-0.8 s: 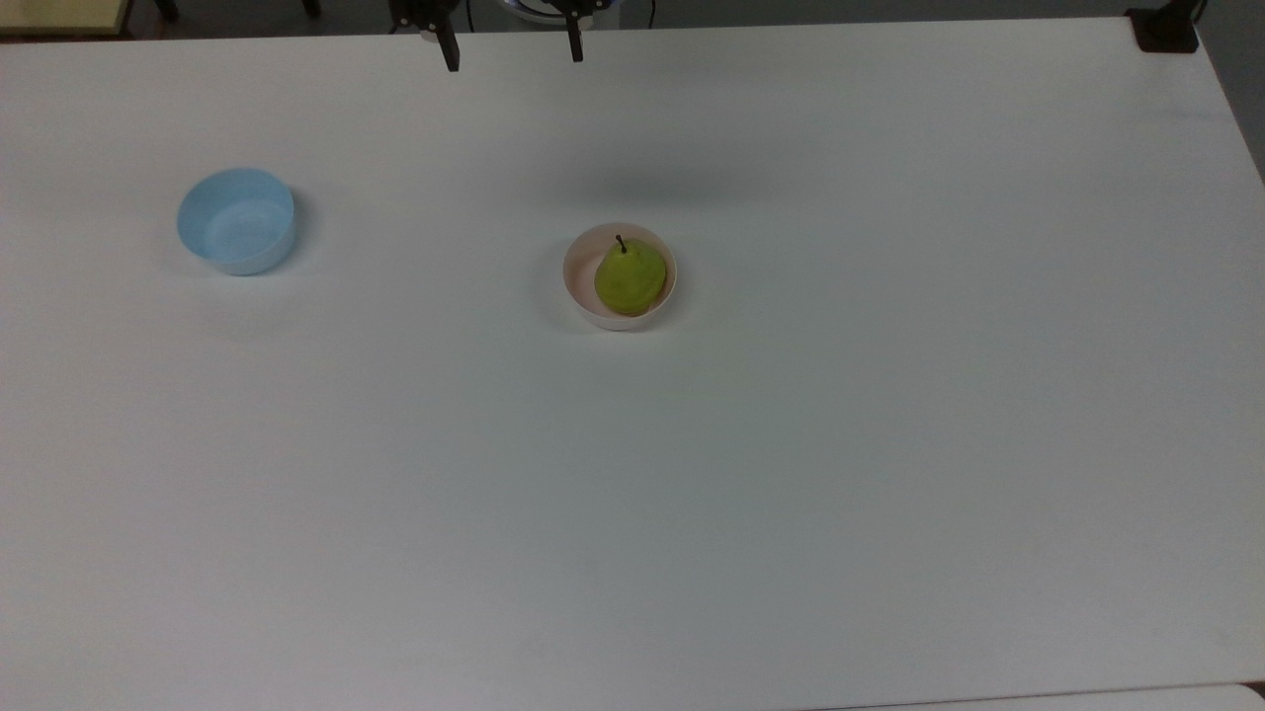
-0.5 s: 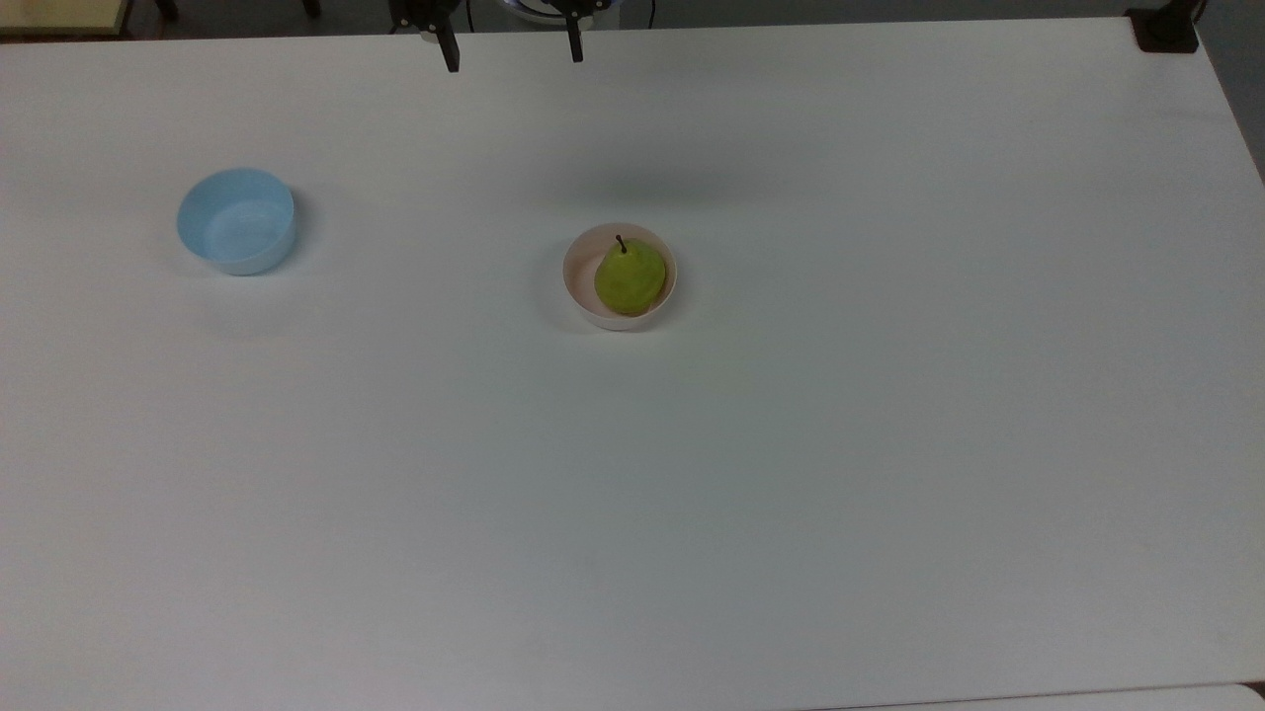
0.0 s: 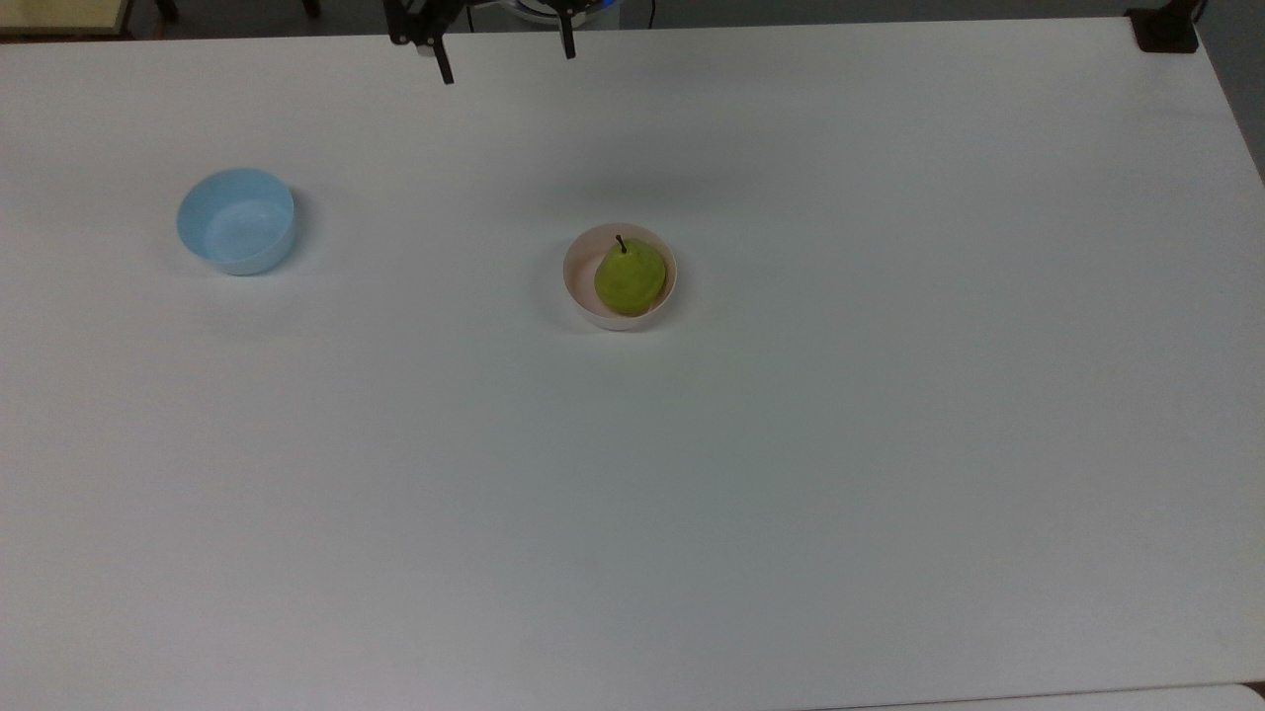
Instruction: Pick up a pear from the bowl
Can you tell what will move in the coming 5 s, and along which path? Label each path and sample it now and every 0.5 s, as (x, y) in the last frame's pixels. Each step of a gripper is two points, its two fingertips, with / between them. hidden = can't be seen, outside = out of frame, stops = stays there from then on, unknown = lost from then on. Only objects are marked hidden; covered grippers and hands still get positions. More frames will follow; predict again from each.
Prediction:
green pear: (630, 277) (630, 277) (630, 277) (630, 277) (624, 282) (621, 277) (614, 232) (547, 186) (402, 218) (304, 268) (322, 328)
black robot gripper: (449, 83)/(571, 57) (499, 152)/(608, 129) (543, 218)/(641, 199) (563, 267)/(652, 251) (581, 280)/(658, 265) (588, 279)/(655, 265) (578, 232)/(652, 219) (505, 188)/(592, 176) (359, 219)/(448, 207) (262, 268)/(346, 253) (283, 330)/(361, 311)

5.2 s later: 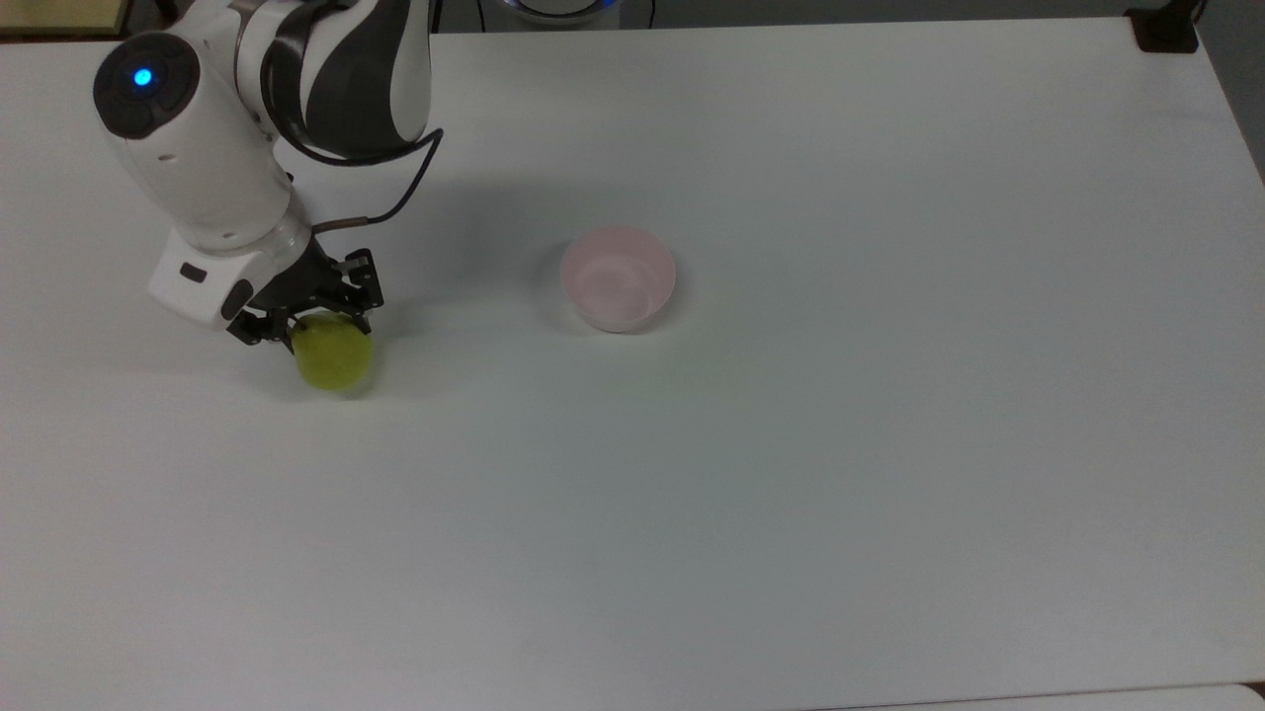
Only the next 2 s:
black robot gripper: (294, 352)/(370, 332) (303, 356)/(378, 337) (306, 324)/(406, 303) (380, 169)/(500, 158) (482, 95)/(604, 91)

